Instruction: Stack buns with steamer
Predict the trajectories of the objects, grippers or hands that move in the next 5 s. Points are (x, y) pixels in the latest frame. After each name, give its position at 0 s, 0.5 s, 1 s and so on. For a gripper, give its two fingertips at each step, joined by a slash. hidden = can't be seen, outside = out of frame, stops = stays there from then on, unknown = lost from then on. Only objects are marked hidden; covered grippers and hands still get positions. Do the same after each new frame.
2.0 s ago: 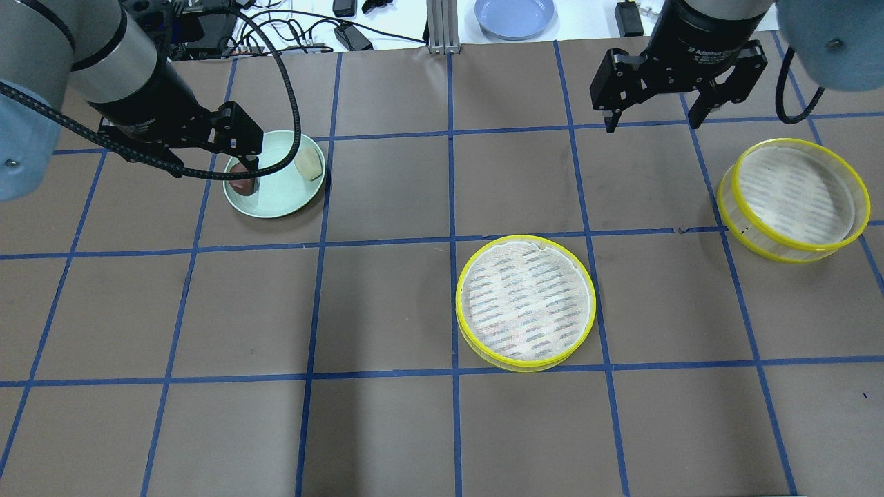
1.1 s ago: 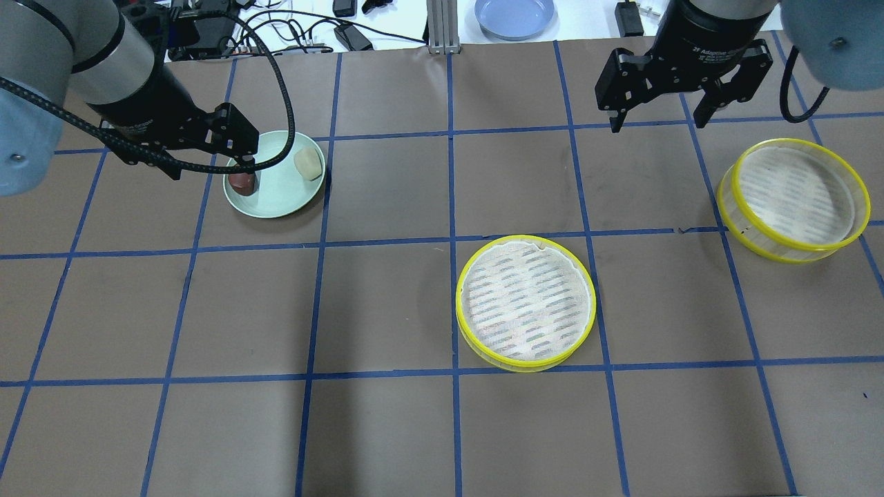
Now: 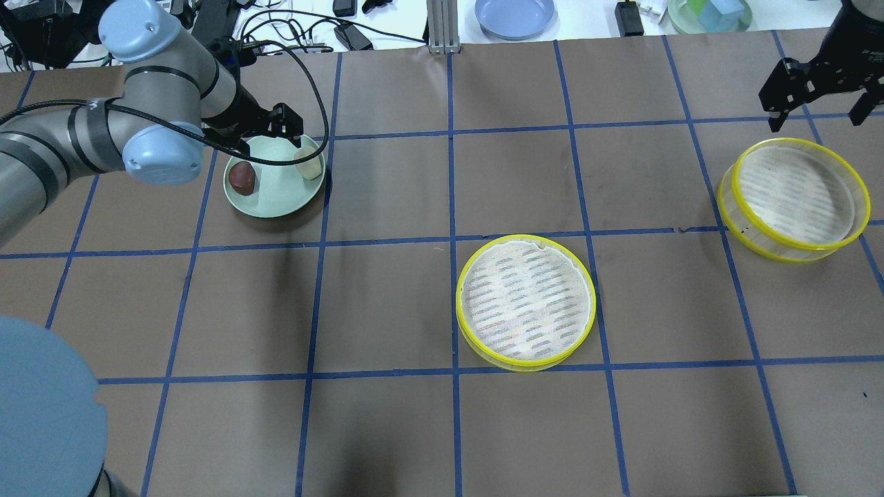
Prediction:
white bun: (308, 163) (308, 163) (308, 163) (304, 155) (301, 147) (378, 176) (477, 219) (490, 245) (497, 259) (501, 272) (493, 282)
yellow-rimmed steamer tray: (793, 199) (793, 199) (793, 199) (798, 206) (803, 212) (800, 200) (794, 181) (751, 196) (705, 219) (665, 239) (648, 248)
robot's left gripper: (253, 152)/(299, 143) (279, 155)/(317, 147) (290, 160)/(319, 153) (302, 158)/(308, 156) (293, 141)/(297, 139) (357, 145)/(360, 143) (470, 210)/(473, 209) (485, 269)/(489, 267) (483, 281)/(499, 277) (461, 275)/(514, 260) (450, 263)/(503, 246)
robot's right gripper: (777, 127)/(851, 121) (794, 148)/(855, 137) (814, 166)/(863, 153) (839, 182)/(883, 169) (851, 194)/(866, 189) (860, 192)/(865, 190) (860, 165)/(865, 164) (822, 168)/(829, 167) (775, 210)/(783, 209) (742, 240)/(749, 240) (727, 249)/(734, 249)

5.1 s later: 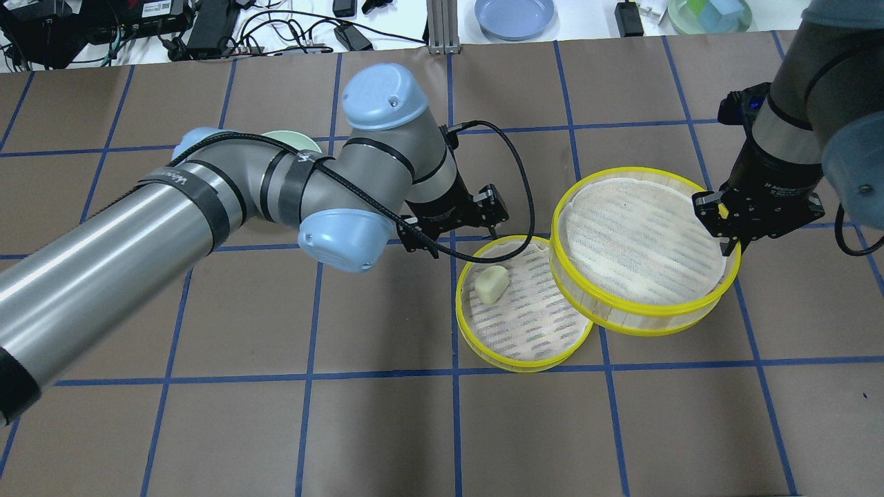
brown bun: hidden hidden (242, 178) (242, 178) (242, 178) (242, 178) (242, 178) (243, 177) (247, 172) (255, 159) (317, 142)
yellow-rimmed steamer tray: (645, 250) (593, 266) (559, 282) (541, 284) (528, 286) stops
robot's left gripper: (439, 253)/(492, 235) (344, 196)/(397, 184) (251, 178)/(303, 179) (228, 179)/(277, 184) (226, 175)/(272, 182) (225, 180)/(268, 189) (223, 169)/(261, 179) (224, 168)/(264, 178) (240, 175)/(259, 179) (256, 156)/(264, 157) (315, 136)/(321, 136)
robot's right gripper: (723, 250)/(730, 251) (666, 265)/(672, 265) (631, 281)/(637, 281) (602, 278)/(608, 278) (596, 281)/(601, 281) (595, 287)/(601, 287) (594, 290)/(600, 290) (596, 291)/(601, 291) (592, 287)/(607, 286) (575, 271)/(632, 269) (580, 193)/(648, 189)

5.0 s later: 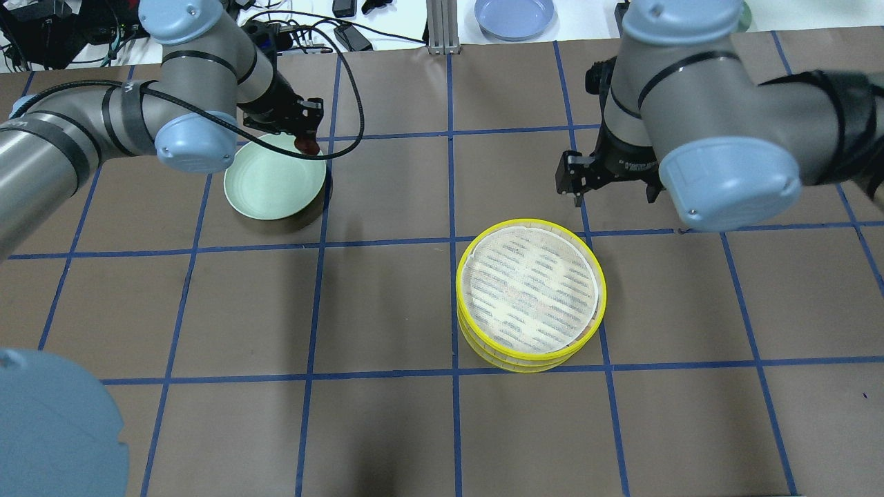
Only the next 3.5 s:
brown bun: (307, 141) (415, 160) (512, 223) (507, 243) (503, 259) stops
robot's left gripper: (306, 137)/(313, 137) (425, 155)/(431, 154) (507, 217)/(514, 215) (505, 245)/(539, 231) (496, 249)/(550, 224) (461, 226)/(517, 210) (376, 175)/(433, 166) (258, 147)/(321, 149)
robot's right gripper: (579, 201)/(646, 198) (586, 141)/(662, 140) stops

